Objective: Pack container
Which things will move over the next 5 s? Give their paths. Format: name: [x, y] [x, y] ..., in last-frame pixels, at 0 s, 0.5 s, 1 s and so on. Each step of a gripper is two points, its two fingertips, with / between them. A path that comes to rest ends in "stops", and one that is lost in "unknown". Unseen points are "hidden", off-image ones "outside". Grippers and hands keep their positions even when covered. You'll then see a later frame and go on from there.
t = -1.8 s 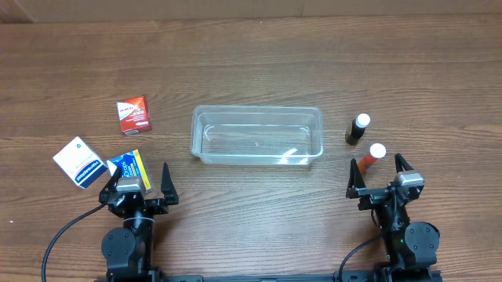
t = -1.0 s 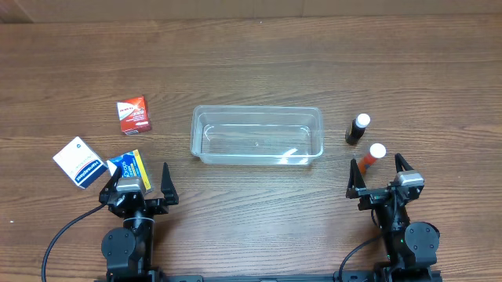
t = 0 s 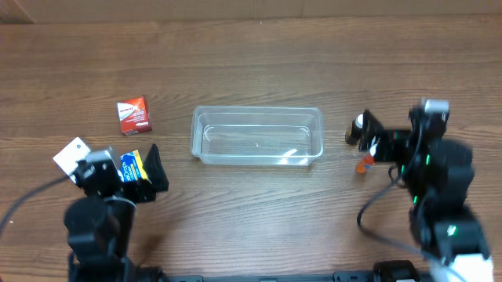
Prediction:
dark bottle with white cap: [358, 129] [358, 129] [358, 129] [358, 129] [358, 129] [362, 123] hidden hidden [308, 127] [309, 128] [315, 126]
robot's right gripper: [367, 108]/[412, 111] [360, 100]/[402, 107] [349, 111]/[388, 117] [348, 121]/[377, 126] [357, 125]/[369, 127] [362, 113]/[372, 114] [316, 110]/[328, 111] [310, 118]/[320, 119] [306, 120]/[316, 121] [297, 125]/[324, 127] [304, 83]/[345, 87]

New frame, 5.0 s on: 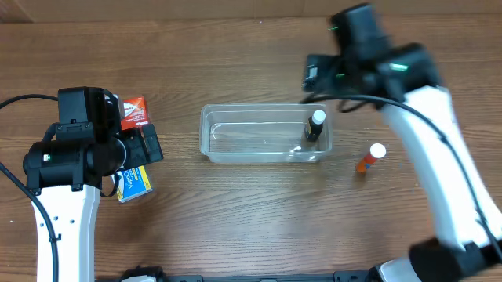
orange tube with white cap: [371, 157] [371, 157] [371, 157] [372, 157] [360, 153] [336, 143] [322, 139] [321, 141] stops
robot's left gripper: [113, 158]/[157, 144] [113, 158]/[157, 144] [113, 158]/[157, 144] [113, 158]/[157, 144] [113, 158]/[157, 144] [113, 157]/[157, 143] [113, 157]/[157, 143] [113, 157]/[157, 143] [113, 155]/[156, 141] [95, 172]/[138, 150] [110, 182]/[146, 162]
robot's right gripper: [315, 77]/[358, 84] [373, 130]/[413, 149] [361, 151]/[393, 166] [370, 154]/[382, 159] [374, 131]/[383, 134] [329, 122]/[339, 122] [320, 136]/[329, 137] [312, 138]/[336, 139] [343, 81]/[389, 87] [401, 131]/[437, 156] [399, 131]/[434, 156]

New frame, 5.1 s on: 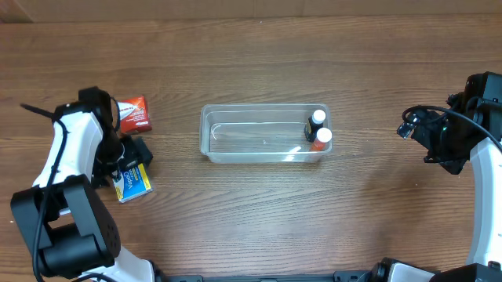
blue and yellow VapoDrops box: [131, 180] [131, 180] [132, 181] [178, 114] [231, 115] [229, 133] [228, 139] stops
white and navy Hansaplast box: hidden hidden hidden [80, 162] [80, 162] [80, 162] [80, 162] [80, 162] [80, 162] [81, 163] [93, 128]
robot's left gripper: [111, 186]/[146, 166] [115, 187]/[149, 170] [120, 187]/[146, 173] [124, 147]/[154, 137] [215, 118]/[245, 118] [212, 131]/[243, 129] [201, 135]/[239, 134] [40, 169]/[75, 132] [59, 177]/[90, 151] [73, 183]/[103, 158] [74, 156]/[97, 140]

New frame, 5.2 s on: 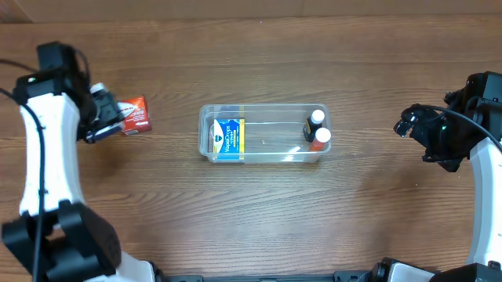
white and navy Hansaplast box: [98, 114] [223, 96] [260, 129] [262, 136] stops
robot's left gripper: [91, 131]/[119, 117] [217, 114]/[248, 110] [243, 137]/[271, 134] [246, 147]/[273, 143] [246, 144]/[278, 139] [234, 140]/[273, 135] [106, 97]/[147, 81] [117, 122]/[151, 112] [122, 126]/[156, 116] [127, 127]/[159, 117] [131, 126]/[155, 119]

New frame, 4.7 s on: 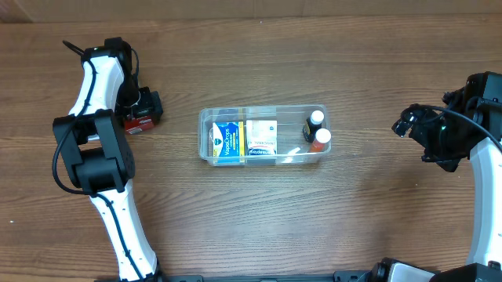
red medicine box: [137, 115] [139, 115] [140, 108] [201, 97] [274, 116] [294, 138] [291, 141] [291, 141] [291, 141] [291, 141] hidden
robot's left gripper: [128, 127]/[158, 118] [133, 126]/[154, 120] [133, 128]/[153, 122] [170, 97]/[195, 94] [279, 126]/[305, 128] [280, 134]/[308, 136] [273, 136]/[304, 138] [117, 101]/[162, 80] [112, 108]/[154, 88] [113, 107]/[155, 86] [115, 105]/[156, 84]
robot's right gripper: [394, 129]/[428, 153] [394, 129]/[428, 153] [394, 129]/[428, 153] [394, 129]/[428, 153] [393, 129]/[427, 153] [393, 129]/[427, 153] [394, 129]/[427, 152] [355, 110]/[361, 110] [298, 133]/[302, 132] [293, 148]/[296, 146] [294, 150]/[295, 149]

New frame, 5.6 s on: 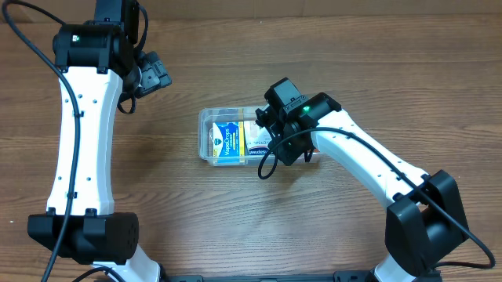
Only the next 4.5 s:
robot's left gripper: [115, 104]/[156, 83] [115, 104]/[157, 83] [115, 104]/[157, 83] [118, 104]/[160, 85] [128, 84]/[173, 77] [125, 83]/[172, 79] [115, 154]/[167, 154] [119, 197]/[168, 195] stops
robot's right gripper: [286, 150]/[287, 149] [286, 150]/[286, 150] [286, 149]/[286, 148] [290, 102]/[294, 100] [362, 65]/[402, 73] [387, 69]/[430, 82] [386, 148]/[431, 161] [387, 161]/[432, 175] [395, 167]/[442, 182] [385, 149]/[430, 154]

